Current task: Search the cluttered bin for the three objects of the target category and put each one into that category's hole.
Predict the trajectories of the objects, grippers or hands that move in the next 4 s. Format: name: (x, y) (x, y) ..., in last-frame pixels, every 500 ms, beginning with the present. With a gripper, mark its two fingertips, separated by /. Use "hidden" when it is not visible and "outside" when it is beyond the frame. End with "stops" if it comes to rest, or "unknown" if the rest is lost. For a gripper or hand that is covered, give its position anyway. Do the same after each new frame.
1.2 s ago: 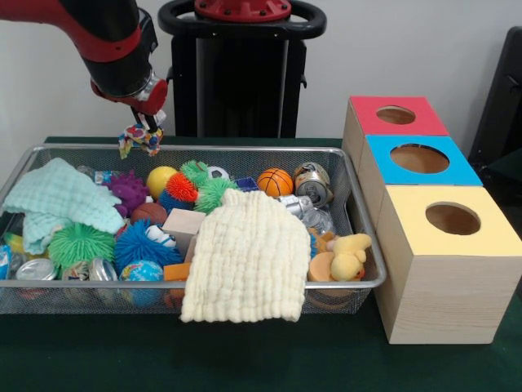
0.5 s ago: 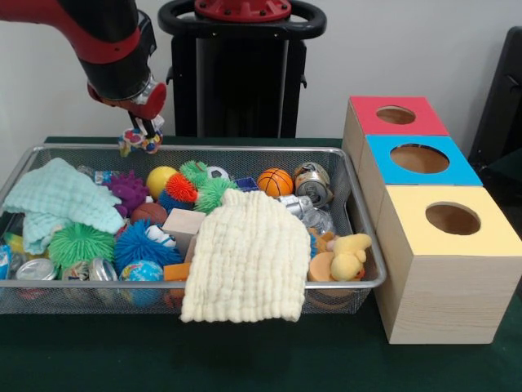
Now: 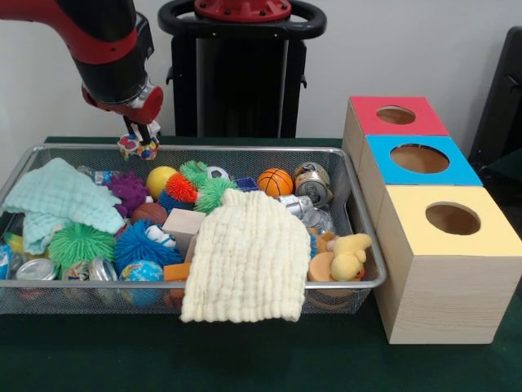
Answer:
crumpled multicolored paper: (140, 144) (130, 139) (113, 123) (122, 117) (136, 122) (139, 126) (137, 129) (144, 131) (156, 130)
gripper: (139, 139)/(139, 139) (130, 134)/(130, 134) (111, 118)/(111, 118) (121, 111)/(121, 111) (137, 114)/(137, 114) (140, 118)/(140, 118) (135, 122)/(135, 122) (143, 124)/(143, 124) (156, 124)/(156, 124)

